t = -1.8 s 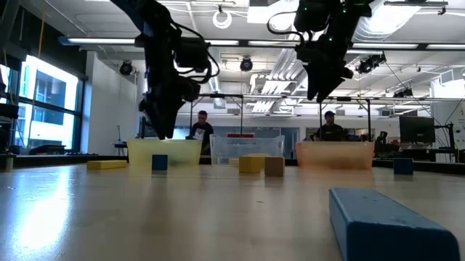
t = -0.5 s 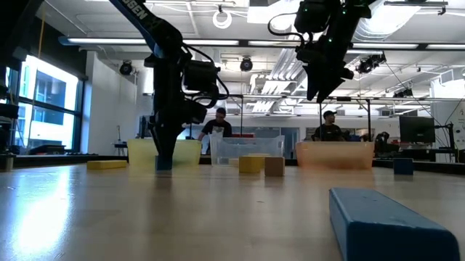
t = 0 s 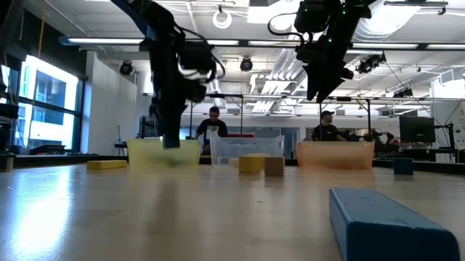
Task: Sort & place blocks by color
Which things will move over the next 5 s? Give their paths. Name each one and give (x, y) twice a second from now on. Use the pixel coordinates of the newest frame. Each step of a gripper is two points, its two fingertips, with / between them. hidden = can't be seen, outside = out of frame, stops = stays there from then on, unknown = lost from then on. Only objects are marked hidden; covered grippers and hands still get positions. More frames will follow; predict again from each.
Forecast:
blue cube: (171, 141) (182, 108) (177, 123) (172, 137) (169, 148) (167, 157) stops
yellow cube: (250, 165) (250, 165) (250, 165) (250, 165) (250, 165) (250, 165) (250, 165) (250, 165) (250, 164) (245, 155) (222, 115)
robot's left gripper: (171, 143)/(173, 142) (181, 107)/(186, 107) (170, 123)/(175, 123) (168, 140)/(174, 140) (167, 140)/(177, 140) (173, 119)/(182, 116) (169, 92)/(177, 86) (169, 84)/(176, 78) stops
robot's right gripper: (309, 101)/(317, 104) (300, 98)/(308, 101) (280, 85)/(287, 90) (275, 79)/(282, 87) (271, 75)/(278, 83) (260, 87)/(269, 95) (256, 124)/(267, 130) (241, 146)/(257, 154) (244, 166)/(259, 168) (241, 162)/(247, 164) (219, 115)/(223, 118)

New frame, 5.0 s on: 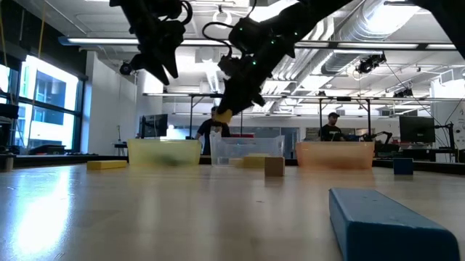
yellow cube: (222, 115) (250, 133) (257, 138) (256, 147) (253, 157) stops
robot's left gripper: (167, 84)/(175, 78) (165, 85)/(174, 79) (165, 85)/(174, 78) (153, 88)/(163, 81) (121, 86)/(135, 81) (121, 86)/(136, 81) (128, 83)/(136, 76) (126, 78)/(125, 67) stops
robot's right gripper: (219, 115)/(223, 118) (244, 134)/(248, 135) (253, 141)/(258, 142) (250, 139)/(257, 141) (245, 121)/(251, 123) (251, 102)/(257, 105) (263, 90)/(269, 95) (277, 79)/(283, 84) (299, 80)/(302, 81) (362, 113)/(359, 109) (375, 125)/(378, 123)

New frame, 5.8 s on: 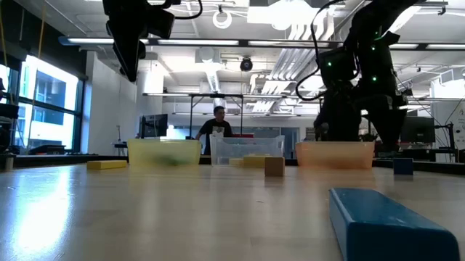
blue cube: (403, 166) (403, 166) (403, 166) (385, 154) (317, 99) (269, 57) (252, 33) (242, 15) (235, 3) stops
robot's left gripper: (132, 81)/(131, 72) (133, 83)/(134, 74) (134, 83)/(134, 74) (143, 83)/(144, 74) (159, 85)/(164, 77) (189, 75)/(198, 64) (218, 48)/(226, 30) (228, 26)/(232, 4) (231, 16)/outside (233, 7)/outside (233, 1)/outside
robot's right gripper: (388, 147)/(395, 145) (400, 163)/(404, 159) (402, 170)/(405, 167) (380, 159)/(385, 160) (297, 97)/(300, 101) (264, 51)/(266, 55) (250, 33)/(249, 35) (240, 11)/(239, 13) outside/(234, 1) outside outside

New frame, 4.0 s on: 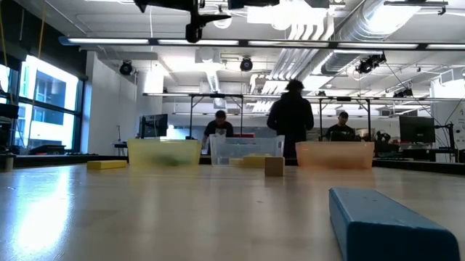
blue cube: (235, 3) (234, 2) (232, 2) (231, 3) (207, 48) (186, 91) (177, 130) (174, 143) (178, 151) (184, 159) (184, 159)
robot's left gripper: (231, 16)/outside (233, 7)/outside (233, 1)/outside (233, 4)/outside (218, 43)/(221, 35) (183, 90)/(188, 88) (174, 131)/(179, 131) (172, 144)/(177, 144) (168, 142)/(176, 142) (168, 130)/(175, 129) (167, 102)/(174, 100)
robot's right gripper: outside/(234, 1) outside outside (230, 5)/(231, 6) (238, 25)/(242, 24) (236, 21)/(242, 26) (232, 14)/(239, 24) (228, 6)/(236, 19) (232, 12)/(241, 26) (229, 29)/(240, 42) (222, 59)/(234, 69)

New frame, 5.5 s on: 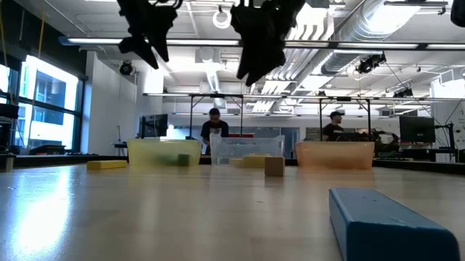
brown wooden cube: (274, 167) (274, 167) (274, 167) (274, 167) (274, 167) (271, 162) (265, 153) (259, 145) (270, 136) (281, 126) (292, 121)
robot's left gripper: (158, 69)/(167, 63) (147, 59)/(157, 51) (140, 54)/(151, 44) (140, 52)/(151, 42) (140, 52)/(151, 42) (141, 52)/(151, 42) (143, 53)/(152, 44) (148, 55)/(153, 51) (153, 63)/(157, 62) (156, 65)/(162, 65) (149, 69)/(158, 68)
robot's right gripper: (238, 78)/(246, 85) (255, 86)/(256, 94) (277, 91)/(262, 97) (293, 137)/(268, 134) (282, 148)/(258, 141) (287, 173)/(262, 167) (279, 173)/(270, 171) (260, 153)/(257, 154) (244, 117)/(244, 116) (266, 116)/(267, 113) (292, 126)/(296, 124)

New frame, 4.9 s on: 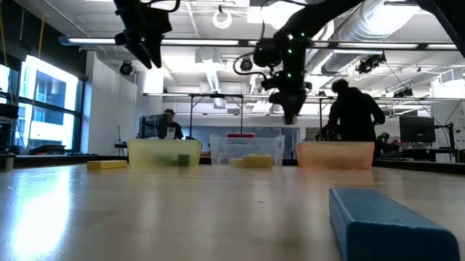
brown wooden cube: (289, 119) (305, 128) (315, 138) (316, 149) (314, 162) stops
long yellow block: (107, 165) (107, 165) (107, 165) (107, 165) (107, 165) (107, 165) (107, 165) (105, 165) (104, 165) (115, 152) (129, 137)
robot's left gripper: (151, 68)/(159, 68) (145, 74)/(155, 73) (150, 92)/(161, 91) (149, 94)/(161, 92) (133, 95)/(148, 94) (120, 108)/(137, 107) (101, 139)/(120, 140) (92, 159)/(112, 159) (85, 168)/(103, 169) (91, 168)/(99, 169) (109, 151)/(115, 149)
robot's right gripper: (288, 123)/(291, 121) (305, 131)/(309, 131) (310, 142)/(315, 143) (311, 149)/(317, 149) (309, 147)/(316, 149) (312, 147)/(319, 148) (313, 146)/(319, 148) (312, 146)/(319, 148) (310, 146)/(317, 148) (311, 142)/(319, 144) (288, 112)/(296, 117)

